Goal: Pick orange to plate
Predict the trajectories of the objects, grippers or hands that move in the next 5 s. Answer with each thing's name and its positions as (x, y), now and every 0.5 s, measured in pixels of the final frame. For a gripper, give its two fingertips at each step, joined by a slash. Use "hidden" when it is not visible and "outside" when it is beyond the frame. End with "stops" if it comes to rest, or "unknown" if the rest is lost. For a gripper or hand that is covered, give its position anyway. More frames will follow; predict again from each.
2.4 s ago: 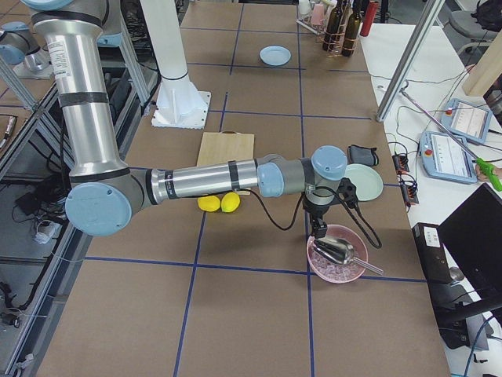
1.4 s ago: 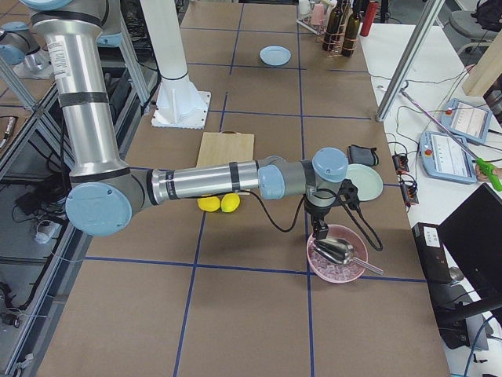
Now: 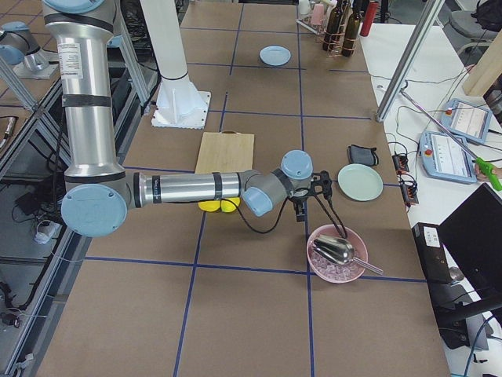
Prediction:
light blue plate: (275, 56) (275, 56) (275, 56) (275, 56) (275, 56) (272, 57) (270, 58) (270, 71) (271, 90) (272, 109) (271, 113)
robot's left gripper: outside (288, 3)/(283, 8) (284, 24)/(282, 30) (280, 36)/(278, 41) (276, 43)/(274, 48) (274, 48)/(272, 52) (272, 51)/(272, 52) (277, 54)/(277, 54) (271, 85)/(271, 85) (269, 102)/(269, 102) (268, 102)/(268, 103)
robot's right gripper: (296, 193)/(299, 216) (293, 185)/(296, 207) (293, 185)/(295, 207) (295, 182)/(298, 204) (298, 181)/(300, 204) (297, 182)/(299, 206) (296, 184)/(297, 207) (295, 185)/(297, 208) stops

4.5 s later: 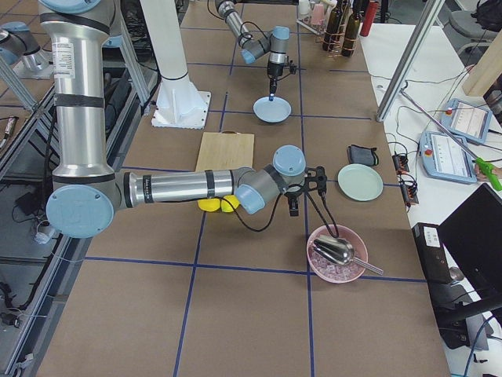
robot's left gripper: (269, 102)/(269, 102) (268, 102)/(268, 103) (269, 87)/(270, 89) (269, 73)/(270, 73) stops
robot's right gripper: (293, 187)/(294, 210) (293, 187)/(294, 211) (291, 184)/(293, 207) (290, 171)/(290, 191) (290, 167)/(290, 185) (288, 168)/(289, 185) (290, 170)/(290, 187) (289, 174)/(289, 192) (288, 175)/(288, 192) (287, 175)/(288, 192) (287, 173)/(287, 187)

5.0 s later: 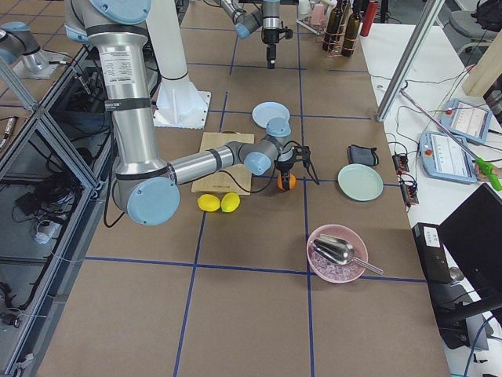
orange: (286, 181) (282, 156) (278, 131) (274, 105) (273, 108) (273, 110) stops
robot's left gripper: (269, 71)/(271, 71) (266, 62)/(267, 60) (270, 31)/(271, 26) (272, 26)/(273, 20) (274, 27)/(275, 22) (274, 27)/(275, 22) (274, 28)/(275, 22) (280, 32)/(281, 27) (286, 36)/(285, 35) (296, 17)/(292, 22) (295, 1)/(290, 7)
robot's right gripper: (287, 174)/(287, 188) (288, 158)/(288, 172) (283, 115)/(281, 128) (276, 101)/(273, 114) (275, 107)/(271, 118) (274, 108)/(271, 119) (274, 104)/(270, 118) (274, 103)/(271, 118) (283, 122)/(283, 139) (293, 154)/(299, 173) (300, 179)/(308, 201)

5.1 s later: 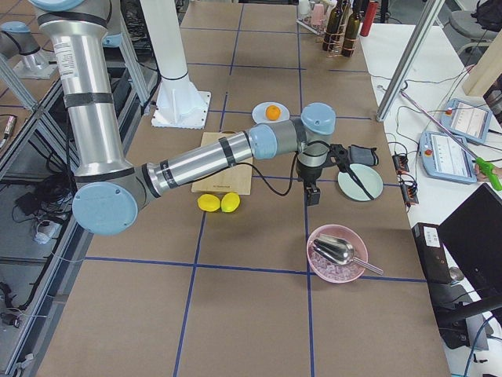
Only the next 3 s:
robot's left gripper: (292, 1)/(287, 7) (283, 0)/(279, 5) (281, 0)/(277, 5) (282, 0)/(277, 5) outside/(278, 5) (279, 0)/(275, 5) outside
robot's right gripper: (302, 185)/(309, 208) (303, 199)/(310, 224) stops

